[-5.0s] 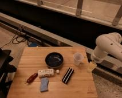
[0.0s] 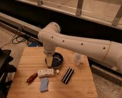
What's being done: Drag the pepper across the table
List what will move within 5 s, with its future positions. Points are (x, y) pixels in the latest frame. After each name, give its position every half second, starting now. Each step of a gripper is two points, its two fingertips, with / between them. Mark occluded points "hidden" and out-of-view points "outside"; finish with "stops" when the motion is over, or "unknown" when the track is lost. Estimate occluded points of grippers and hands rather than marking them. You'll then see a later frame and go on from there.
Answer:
dark red pepper: (32, 78) (32, 78) (32, 78) (32, 77) (32, 77) (32, 77) (32, 76) (32, 76) stops
robot's right gripper: (48, 66)/(46, 51) (45, 66)/(43, 51) (40, 69)/(36, 56) (35, 75)/(30, 63) (36, 76)/(31, 64) (35, 78)/(30, 66) (34, 79)/(30, 68) (34, 80)/(29, 69) (33, 78)/(28, 67) (32, 81)/(28, 71) (31, 79)/(29, 72)

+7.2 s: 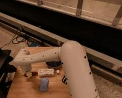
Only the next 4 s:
dark red pepper: (31, 74) (30, 74) (36, 74) (43, 74) (48, 73) (51, 72) (54, 72) (52, 72) (51, 72)
white plastic bottle: (48, 73) (48, 73) (53, 72) (58, 71) (62, 70) (64, 69) (66, 68) stops
robot's right gripper: (30, 77)/(28, 73) (29, 77)/(27, 74) (34, 75)/(34, 74) (41, 74)/(41, 73) (46, 73)/(46, 72) (49, 72)/(50, 72) (54, 72)/(54, 71) (51, 72)/(51, 72) (50, 73)/(51, 70)

